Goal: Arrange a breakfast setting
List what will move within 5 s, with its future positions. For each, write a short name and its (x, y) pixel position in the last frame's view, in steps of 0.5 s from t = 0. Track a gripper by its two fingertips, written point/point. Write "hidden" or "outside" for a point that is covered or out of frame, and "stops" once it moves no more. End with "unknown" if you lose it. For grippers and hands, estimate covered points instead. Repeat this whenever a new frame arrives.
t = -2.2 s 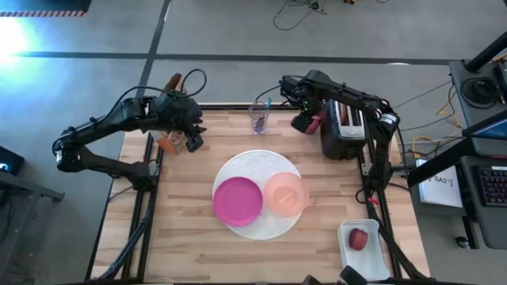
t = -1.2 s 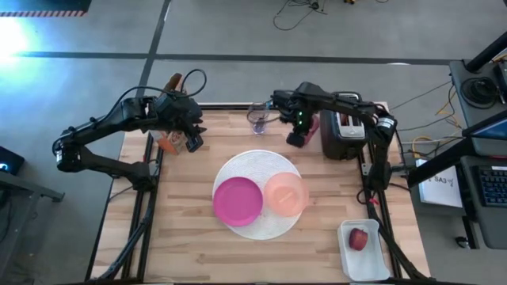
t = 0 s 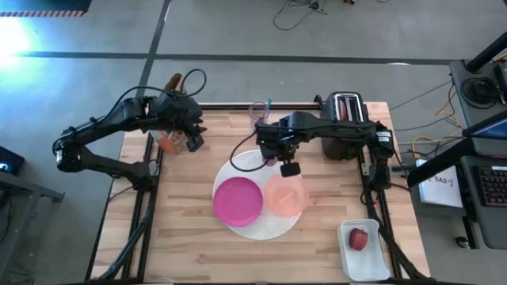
translucent pink cup: (273, 152) (265, 158) (269, 161) stops
robot's left gripper: (203, 122)/(206, 129) (203, 122)/(206, 129) (203, 122)/(206, 129) (203, 122)/(206, 129) (203, 123)/(206, 129) (203, 126)/(206, 132) (211, 130)/(214, 136) (221, 136)/(223, 142) (221, 140)/(223, 147) stops
robot's right gripper: (278, 155)/(278, 155) (271, 162)/(271, 162) (272, 163)/(272, 163) (272, 165)/(271, 162) (274, 162)/(273, 158) (282, 157)/(282, 154) (295, 155)/(295, 152) (307, 159)/(307, 156) (309, 158)/(309, 155) (308, 161)/(308, 158) (308, 168)/(308, 165)

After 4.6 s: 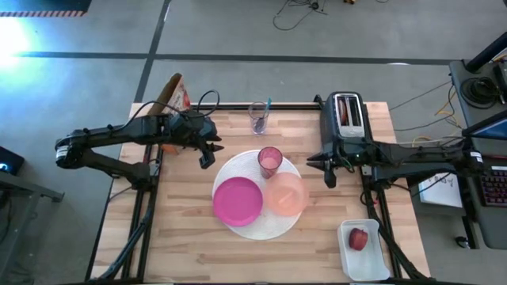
robot's left gripper: (222, 140)/(223, 147) (222, 141)/(224, 147) (223, 142)/(225, 148) (223, 142)/(225, 148) (224, 141)/(226, 147) (224, 138)/(227, 144) (217, 162)/(220, 167) (196, 166)/(205, 173) (178, 158)/(191, 161) (171, 157)/(184, 157) (163, 153)/(176, 151)
robot's right gripper: (307, 162)/(307, 159) (309, 166)/(309, 163) (313, 165)/(313, 162) (316, 164)/(316, 161) stops

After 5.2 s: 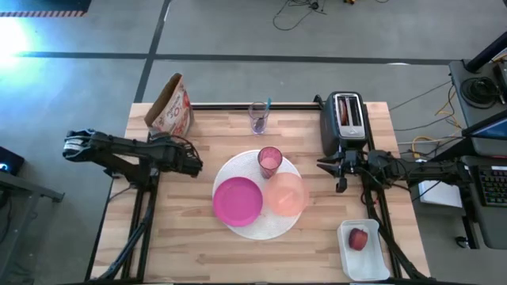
robot's left gripper: (162, 150)/(175, 148) (158, 135)/(171, 133) (160, 142)/(173, 140) (159, 142)/(172, 140) (165, 128)/(177, 127) (171, 115)/(185, 116) (159, 90)/(173, 94) (148, 88)/(167, 96) (144, 90)/(163, 97) (148, 99)/(166, 106) (159, 108)/(170, 113)

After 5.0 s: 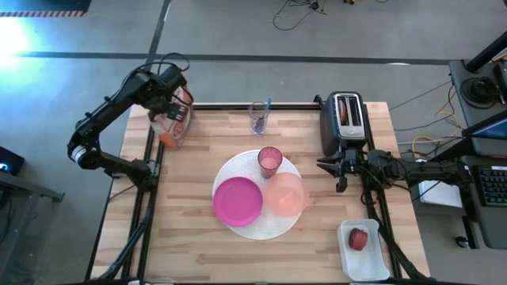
orange and white cereal box: (170, 109) (189, 111) (201, 116) (208, 122) stops
robot's left gripper: (159, 108)/(170, 113) (185, 112)/(185, 112) (197, 114)/(197, 114) (202, 119)/(202, 119) (201, 122)/(204, 124) (199, 110)/(205, 116) (187, 134)/(194, 140) (185, 158)/(193, 164) (184, 167)/(194, 171) (187, 158)/(203, 163) (188, 146)/(204, 151)

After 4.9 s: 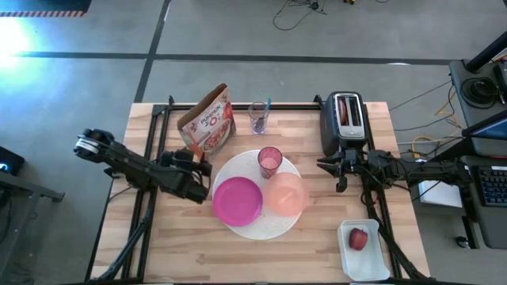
orange and white cereal box: (208, 123) (208, 123) (200, 120) (205, 118) (212, 117) (226, 136) (237, 163) (242, 195) (239, 212) (238, 214) (243, 215)
robot's left gripper: (188, 148)/(204, 152) (193, 142)/(209, 146) (199, 143)/(207, 144) (204, 142)/(205, 142) (205, 135)/(205, 135) (209, 144)/(209, 144) (216, 173)/(216, 173) (228, 207)/(228, 207) (228, 217)/(228, 217) (231, 211)/(231, 211) (238, 203)/(238, 203)

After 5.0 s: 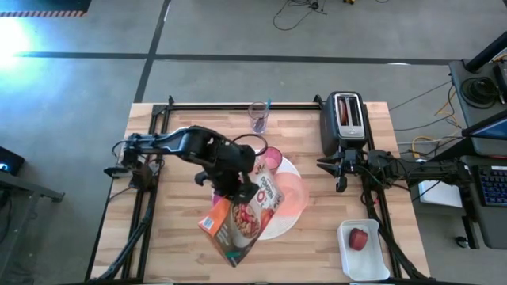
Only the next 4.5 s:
orange and white cereal box: (243, 215) (248, 222) (253, 220) (259, 221) (265, 221) (269, 221) (273, 221) (270, 222) (262, 221) (255, 219)
robot's left gripper: (238, 203)/(238, 203) (246, 207)/(246, 207) (251, 203)/(251, 203) (257, 199)/(257, 199) (260, 198)/(260, 198) (265, 197)/(265, 197) (266, 198)/(266, 198) (267, 201)/(267, 201) (256, 210)/(256, 210) (249, 218)/(249, 218)

